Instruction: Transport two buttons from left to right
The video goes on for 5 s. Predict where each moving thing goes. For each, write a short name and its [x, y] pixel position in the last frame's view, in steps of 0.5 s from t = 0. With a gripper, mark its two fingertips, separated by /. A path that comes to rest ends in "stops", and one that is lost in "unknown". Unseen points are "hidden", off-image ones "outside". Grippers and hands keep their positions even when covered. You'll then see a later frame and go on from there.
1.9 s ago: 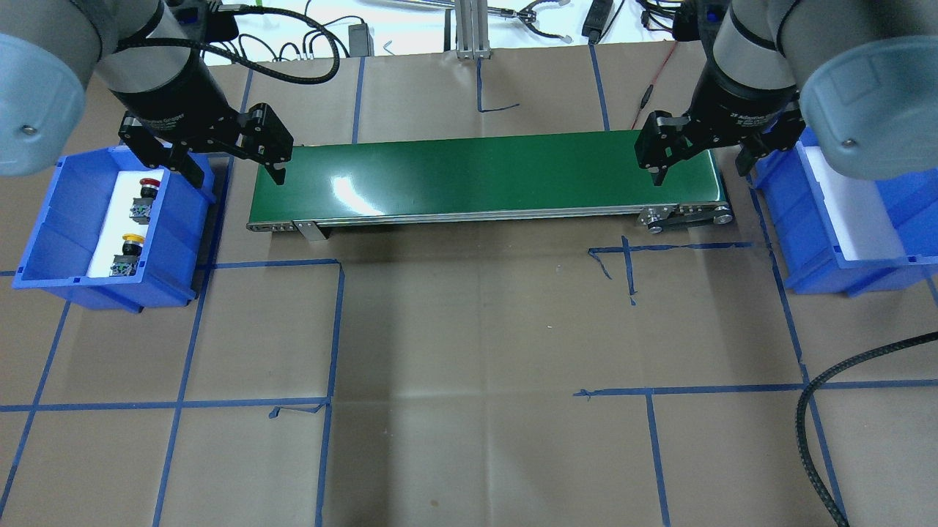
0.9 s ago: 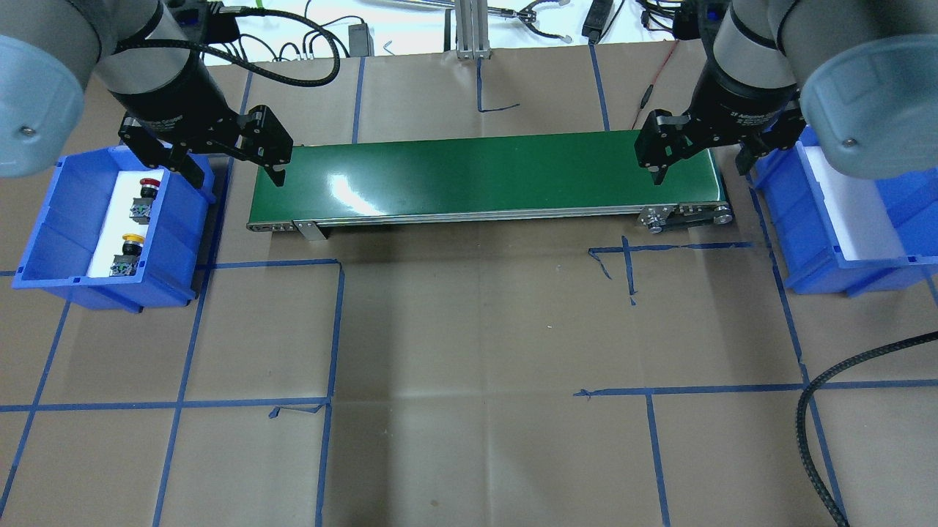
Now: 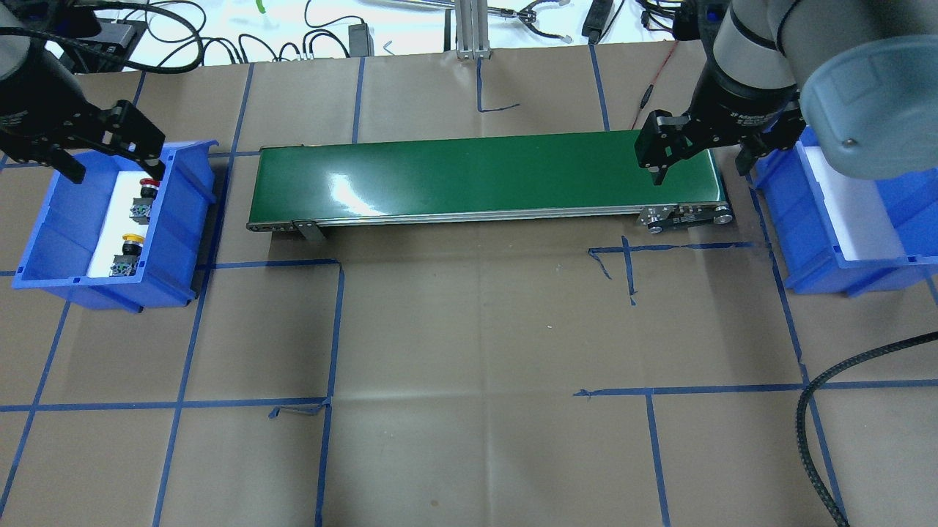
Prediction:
yellow-capped push button: [127, 255] [127, 255] [127, 255] [127, 255] [127, 255] [127, 255] [127, 255] [127, 255] [126, 253] [120, 249] [86, 223]
robot's left gripper: [90, 178]/[164, 174] outside/[65, 184] outside/[40, 190] [28, 212]/[87, 203] [60, 221]/[112, 217] [82, 237]/[131, 234] [102, 255]/[149, 253] [110, 261]/[156, 259] [117, 258]/[152, 256] [119, 250]/[139, 249] [83, 222]/[104, 222]

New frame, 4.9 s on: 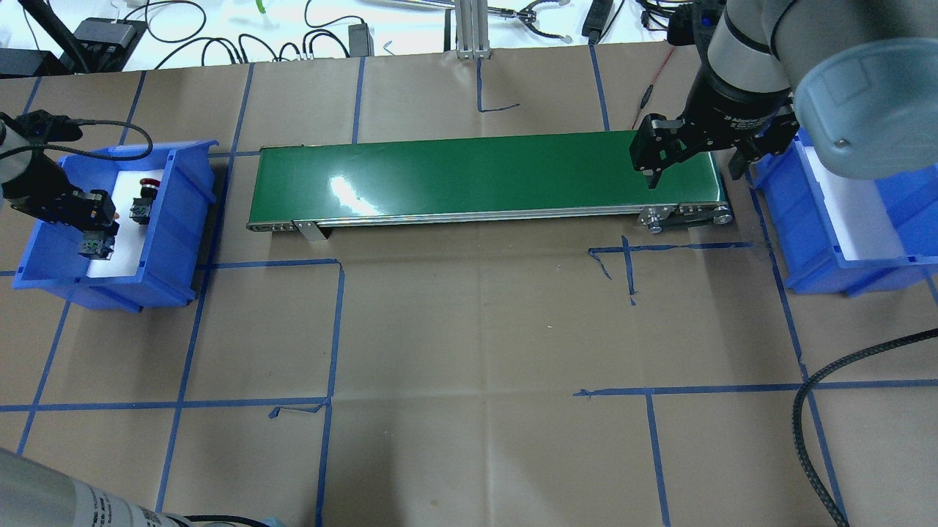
yellow-capped push button: [100, 234] [55, 192] [91, 155] [207, 135] [288, 149] [325, 166] [329, 173] [332, 176] [344, 175] [355, 174] [368, 174]
robot's left gripper: [96, 232]/[117, 232] [45, 188]/[68, 188] [85, 152]/[108, 150] [201, 132]/[225, 129] [288, 145]/[311, 141] [318, 164]/[339, 161] [319, 171]/[339, 169] [304, 167]/[340, 163] [275, 141]/[329, 135] [225, 124]/[285, 116] [136, 112]/[198, 106]
robot's right gripper: [652, 181]/[729, 174] [652, 181]/[729, 174] [652, 181]/[729, 174] [652, 181]/[729, 174] [651, 185]/[726, 177] [637, 194]/[709, 188] [627, 202]/[696, 198] stops

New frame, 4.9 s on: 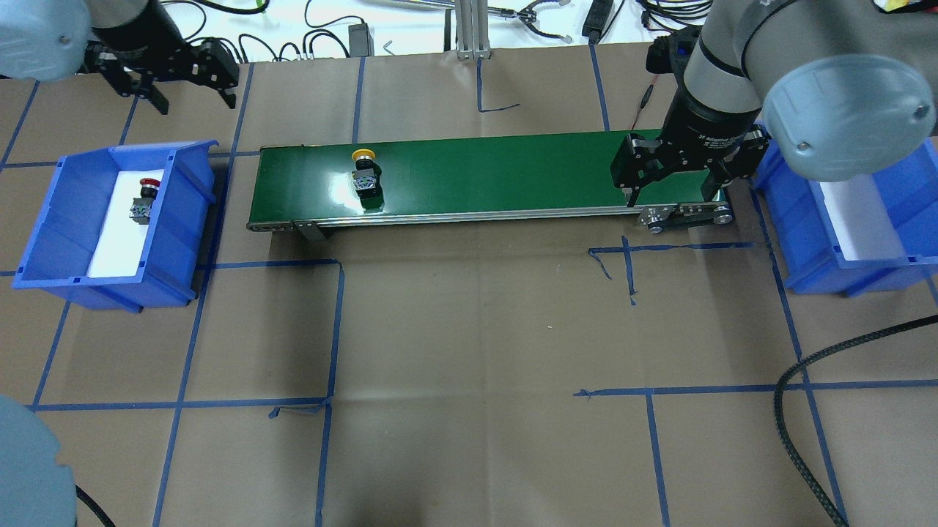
yellow-capped push button: [365, 174] [377, 173] [390, 172] [403, 171] [415, 170] [428, 169] [441, 168] [453, 168] [466, 167] [480, 167] [494, 167]
red-capped push button: [144, 201] [144, 201] [144, 201] [144, 201] [144, 201] [144, 201] [143, 200] [140, 195] [111, 175] [92, 148] [171, 132]
robot's left gripper: [168, 110]/[230, 104] [65, 130]/[124, 128] [54, 164]/[108, 163] [83, 185]/[133, 184] [103, 199]/[151, 198] [117, 209]/[163, 207] [124, 212]/[165, 211] [134, 208]/[153, 208] [103, 187]/[124, 187] [74, 162]/[98, 161] [153, 138]/[178, 137]
robot's right gripper: [631, 200]/[701, 196] [631, 200]/[702, 196] [632, 200]/[702, 195] [632, 199]/[703, 195] [632, 198]/[703, 194] [632, 199]/[703, 194] [632, 200]/[703, 196] [630, 201]/[700, 197] [617, 184]/[682, 180] [608, 185]/[668, 182] [596, 179]/[653, 178]

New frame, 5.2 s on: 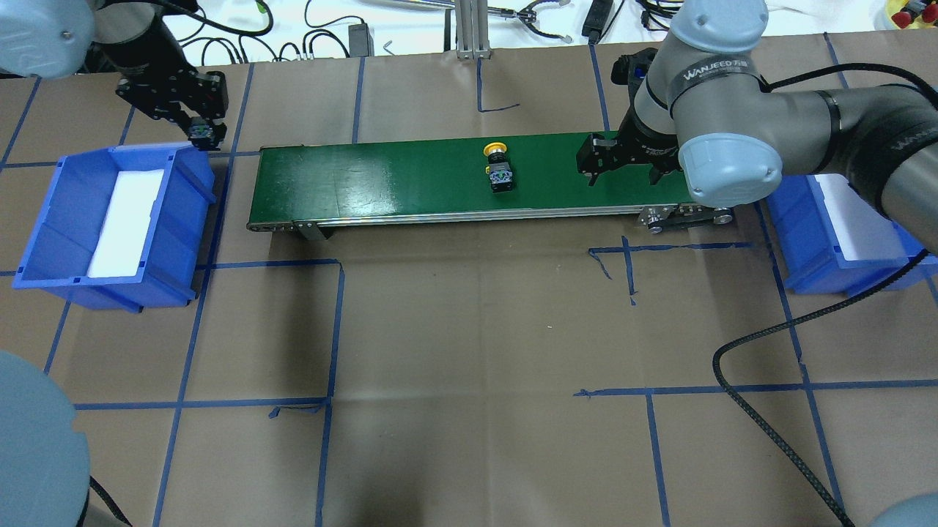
yellow-capped push button: [498, 167] [511, 166] [525, 165] [539, 165] [552, 165] [566, 164] [579, 164] [591, 163] [606, 161] [687, 144] [792, 120]
red-capped push button: [204, 127] [266, 150] [291, 165] [304, 169] [313, 167] [322, 166] [334, 164] [346, 164] [358, 163] [371, 162] [383, 162]
robot's left gripper: [192, 136]/[217, 135] [261, 158]/[285, 156] [286, 175]/[308, 174] [291, 176]/[312, 175] [271, 165]/[318, 161] [243, 137]/[298, 132] [210, 115]/[275, 110] [211, 163]/[281, 159] stops
robot's right gripper: [593, 179]/[650, 179] [590, 181]/[645, 181] [586, 168]/[641, 168] [570, 163]/[624, 165] [558, 164]/[611, 166] [554, 168]/[606, 171] [554, 175]/[606, 178] [569, 172]/[620, 176] [588, 169]/[633, 174] [605, 163]/[628, 165] [699, 112]/[726, 112]

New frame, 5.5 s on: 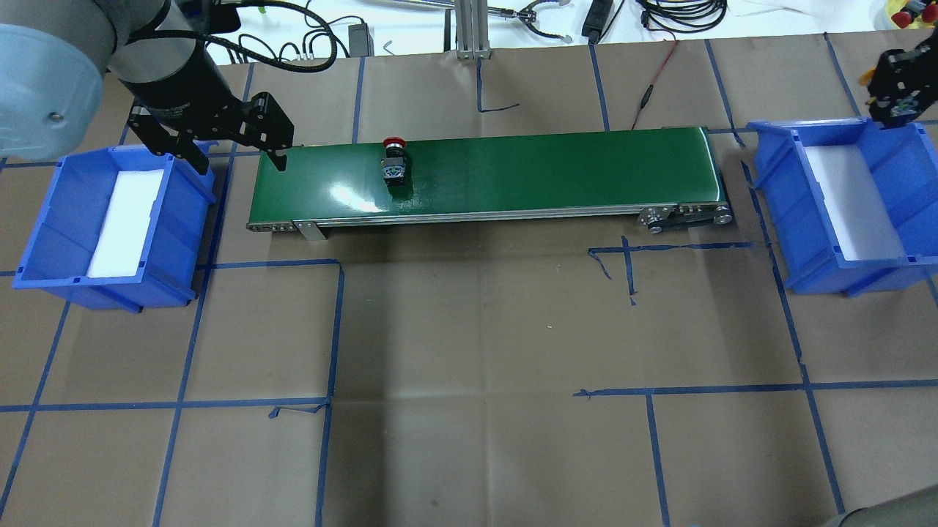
yellow-capped push button: [890, 98] [882, 144] [873, 190] [863, 222] [854, 235] stops
red-capped push button: [394, 161] [407, 160] [419, 160] [431, 160] [444, 159] [457, 158] [470, 157] [484, 157] [497, 157] [510, 155] [522, 155]
robot's right gripper: [878, 115]/[908, 114] [906, 157]/[934, 154] [868, 208]/[893, 205] [858, 240]/[881, 239] [849, 248]/[872, 247] [839, 238]/[892, 235] [857, 193]/[914, 189] [852, 117]/[916, 106] [742, 112]/[806, 112] [656, 124]/[719, 126] [621, 138]/[682, 138]

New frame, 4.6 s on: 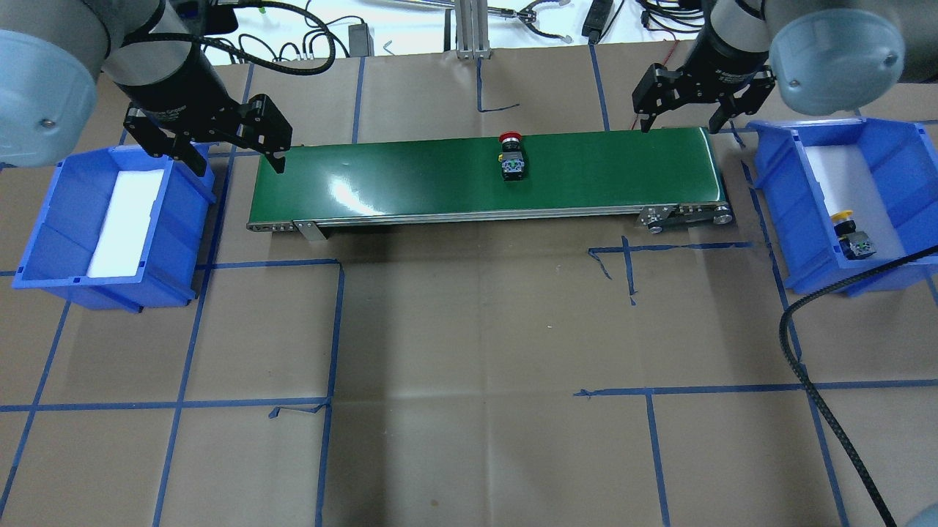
red-capped push button: [511, 155] [524, 155] [538, 155] [551, 154] [564, 154] [578, 153] [592, 152] [605, 152] [617, 151] [699, 130] [806, 102]
robot's right gripper: [646, 126]/[710, 128] [617, 139]/[678, 139] [588, 141]/[644, 139] [573, 137]/[627, 134] [559, 150]/[612, 148] [557, 163]/[608, 162] [569, 164]/[619, 164] [594, 159]/[636, 160] [605, 162]/[630, 163] [643, 145]/[667, 145] [788, 113]/[816, 112]

